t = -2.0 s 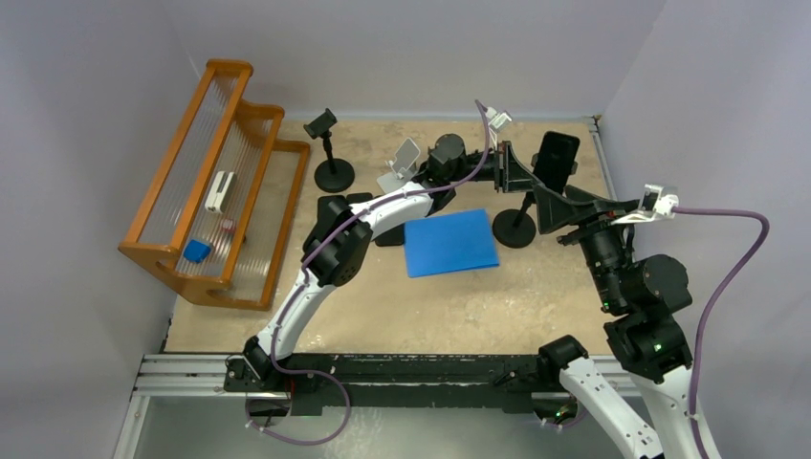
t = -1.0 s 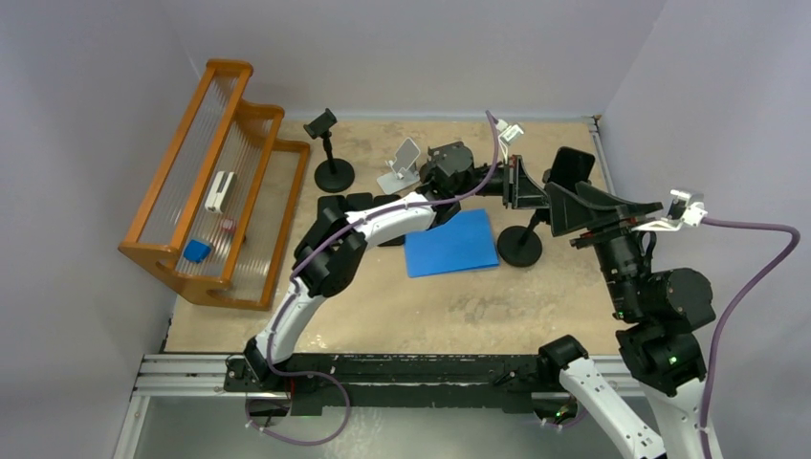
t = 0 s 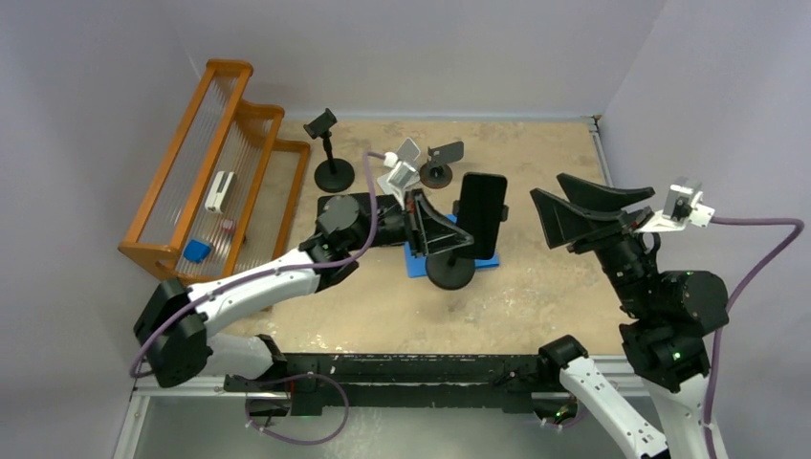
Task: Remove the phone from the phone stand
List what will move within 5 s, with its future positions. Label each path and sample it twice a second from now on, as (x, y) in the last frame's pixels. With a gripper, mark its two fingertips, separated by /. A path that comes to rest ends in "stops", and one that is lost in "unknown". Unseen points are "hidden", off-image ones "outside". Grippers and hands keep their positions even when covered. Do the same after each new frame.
black phone: (480, 216) (448, 236) (432, 243) (431, 247) (430, 250) (430, 250) (430, 250) (430, 250) (428, 249) (416, 246) (407, 241)
black round-base clamp phone stand: (461, 249) (435, 270) (423, 277) (422, 278) (422, 279) (422, 279) (422, 279) (422, 279) (421, 279) (415, 276) (406, 273)
robot's left gripper: (473, 234)/(474, 236) (442, 261)/(443, 263) (429, 261)/(430, 262) (418, 262)/(423, 268) (374, 240)/(393, 256) (379, 233)/(402, 255) (395, 211)/(415, 226) (416, 215)/(422, 223) (422, 222)/(423, 224) (406, 224)/(407, 225) (382, 219)/(383, 219)
robot's right gripper: (533, 185)/(557, 171) (491, 173)/(512, 166) (479, 168)/(500, 163) (475, 177)/(496, 171) (453, 144)/(477, 140) (448, 191)/(479, 187) (466, 219)/(497, 214) (457, 228)/(488, 223) (454, 230)/(485, 220) (441, 222)/(474, 211) (413, 217)/(445, 194)

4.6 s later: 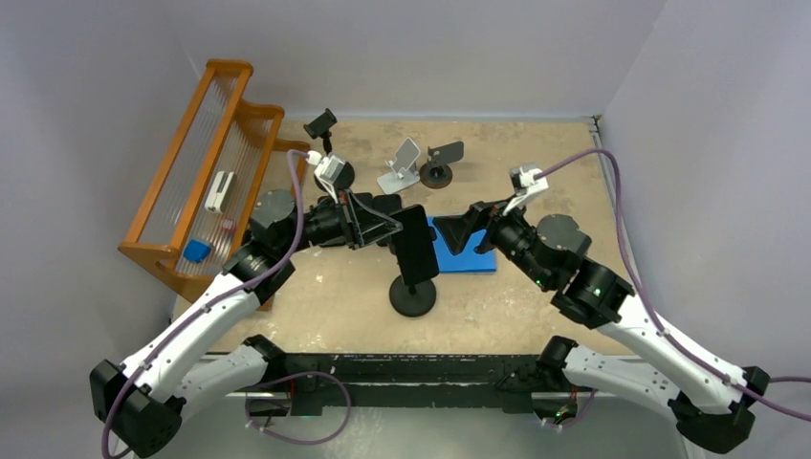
black round-base clamp phone stand: (413, 275) (403, 272) stops
robot's left gripper: (399, 222)/(400, 223) (381, 217)/(382, 217) (382, 215)/(383, 215) (382, 215)/(383, 215) (381, 217)/(384, 217) (373, 233)/(385, 237) (381, 239)/(391, 244) (387, 241)/(390, 243) (385, 243)/(389, 245) (385, 244)/(389, 247) (387, 249)/(391, 251)
robot's right gripper: (435, 217)/(468, 205) (405, 224)/(437, 200) (393, 248)/(424, 221) (386, 256)/(417, 229) (387, 255)/(412, 235) (388, 256)/(413, 236) (389, 258)/(413, 237) (389, 258)/(414, 237) (391, 259)/(416, 240) (396, 264)/(420, 246) (406, 270)/(428, 252)

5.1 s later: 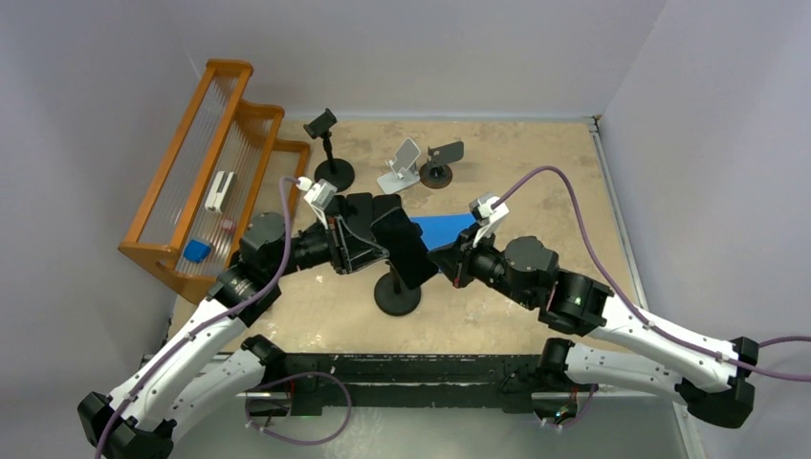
black phone: (405, 247) (403, 244) (402, 241) (401, 240) (400, 240) (400, 240) (404, 245) (410, 256) (414, 236) (434, 193) (457, 148)
robot's left gripper: (384, 246)/(388, 249) (385, 245)/(388, 248) (384, 242)/(388, 244) (383, 243)/(387, 244) (383, 244)/(387, 245) (383, 244)/(387, 245) (385, 247)/(388, 250) (385, 247)/(388, 251) (386, 246)/(389, 251) (377, 248)/(388, 260) (351, 244)/(370, 263)
robot's right gripper: (426, 254)/(427, 254) (409, 262)/(437, 241) (399, 265)/(430, 236) (389, 262)/(425, 236) (385, 259)/(420, 234) (387, 252)/(411, 234) (392, 260)/(418, 239) (396, 270)/(420, 250) (389, 266)/(409, 242) (400, 226)/(428, 209) (439, 151)/(469, 152)

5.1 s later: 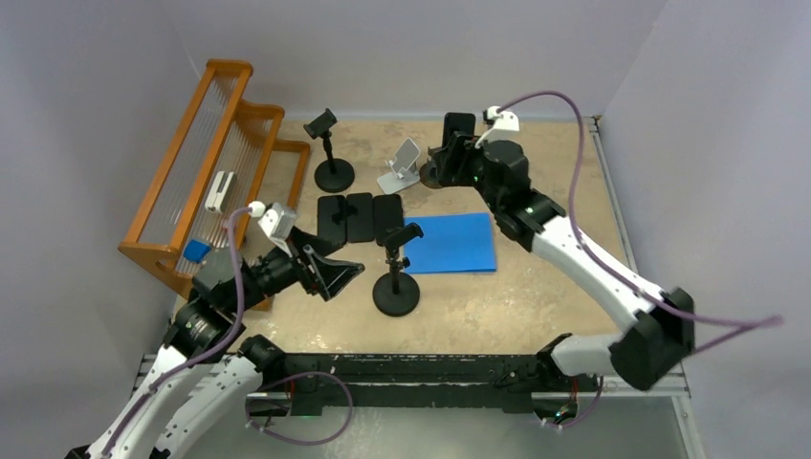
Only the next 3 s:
black phone: (456, 146) (435, 181) (422, 199) (421, 203) (422, 204) (424, 209) (424, 211)
robot's left gripper: (343, 243)/(363, 263) (325, 252)/(348, 275) stops
robot's right gripper: (438, 154)/(466, 156) (419, 193)/(444, 194) (407, 209)/(431, 209) (411, 209)/(435, 210) (411, 210)/(434, 210) (411, 215)/(435, 215) (406, 216)/(437, 216)

